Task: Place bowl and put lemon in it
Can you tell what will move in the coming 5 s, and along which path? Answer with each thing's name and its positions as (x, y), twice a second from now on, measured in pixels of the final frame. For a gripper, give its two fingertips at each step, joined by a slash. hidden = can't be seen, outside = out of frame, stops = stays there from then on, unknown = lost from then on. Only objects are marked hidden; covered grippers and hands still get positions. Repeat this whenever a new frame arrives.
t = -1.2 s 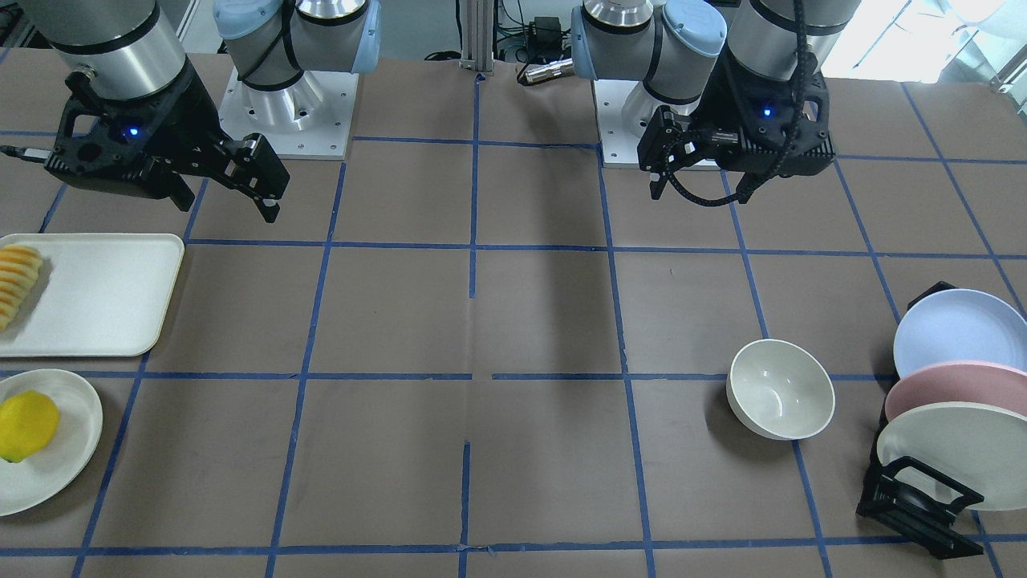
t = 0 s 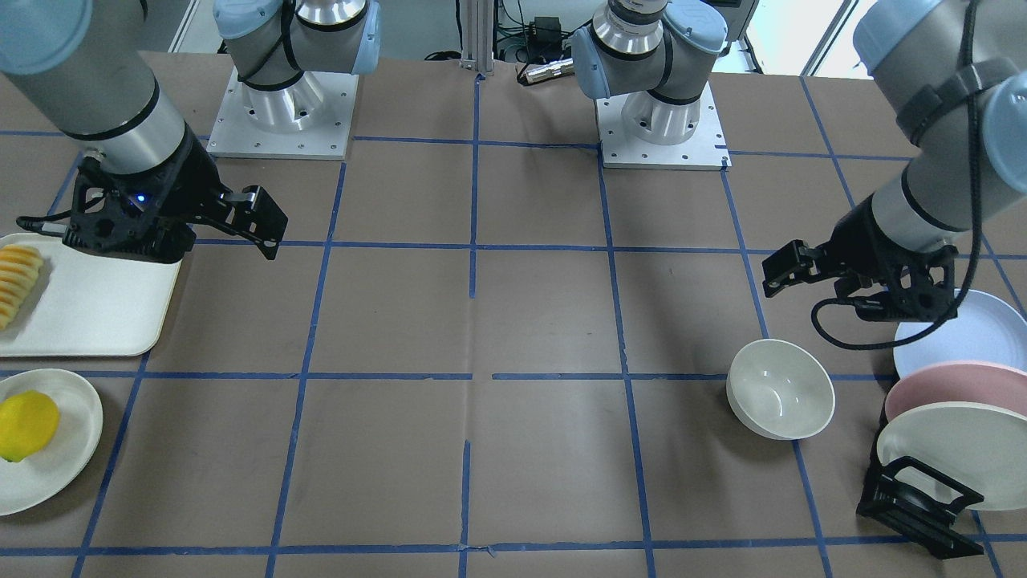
white bowl: (780, 389) (780, 389) (780, 389) (780, 389) (776, 390) (769, 386) (759, 370) (654, 366) (546, 363) (465, 363) (470, 370)
yellow lemon: (26, 425) (26, 425) (26, 425) (26, 425) (26, 425) (26, 425) (26, 425) (26, 425) (26, 425) (23, 419) (10, 394)
robot's left gripper: (832, 292)/(767, 291) (855, 350)/(797, 349) (840, 384)/(786, 383) (830, 393)/(778, 390) (813, 401)/(790, 400) (803, 392)/(803, 392) (788, 376)/(788, 376) (630, 385)/(630, 385) (522, 370)/(522, 370) (509, 371)/(509, 371) (548, 383)/(515, 380)
robot's right gripper: (270, 256)/(194, 248) (128, 328)/(52, 320) (39, 388)/outside (11, 395)/outside outside outside (24, 402)/outside (36, 440)/outside (44, 437)/outside (40, 436)/outside (20, 412)/outside

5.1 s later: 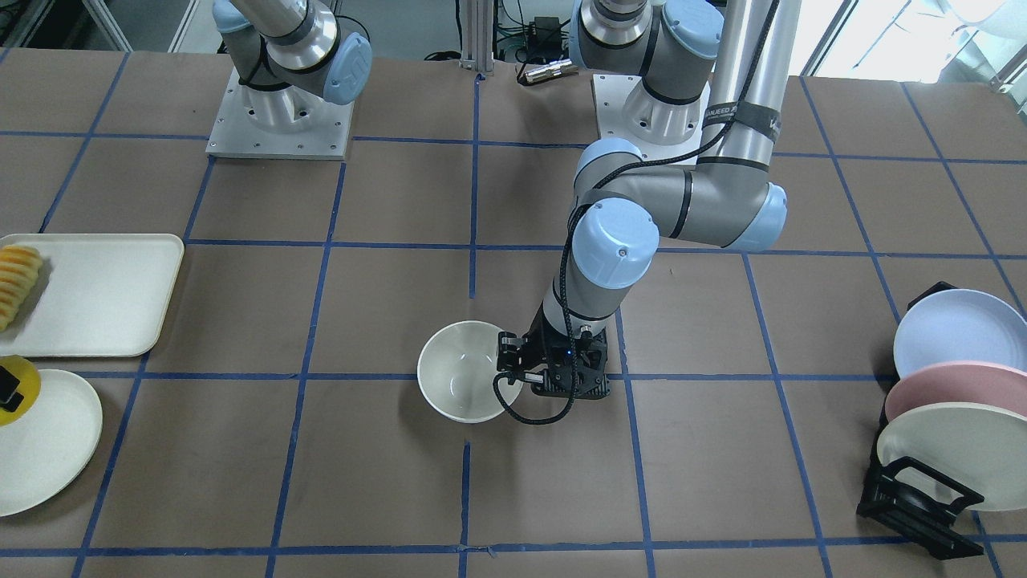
yellow lemon: (8, 390) (135, 374) (262, 357) (390, 341) (430, 354) (467, 366) stops
robot's left gripper: (553, 380)/(514, 377) (647, 337)/(579, 325) (722, 234)/(644, 218) (717, 199)/(638, 183) stops
robot's right gripper: (19, 403)/outside (104, 348)/(58, 338) (288, 340)/(244, 330) (416, 341)/(375, 333) (475, 366)/(436, 361) (486, 369)/(448, 365) (489, 372)/(452, 369) (492, 373)/(454, 369) (499, 360)/(437, 356) (405, 317)/(332, 306) (301, 245)/(221, 231)

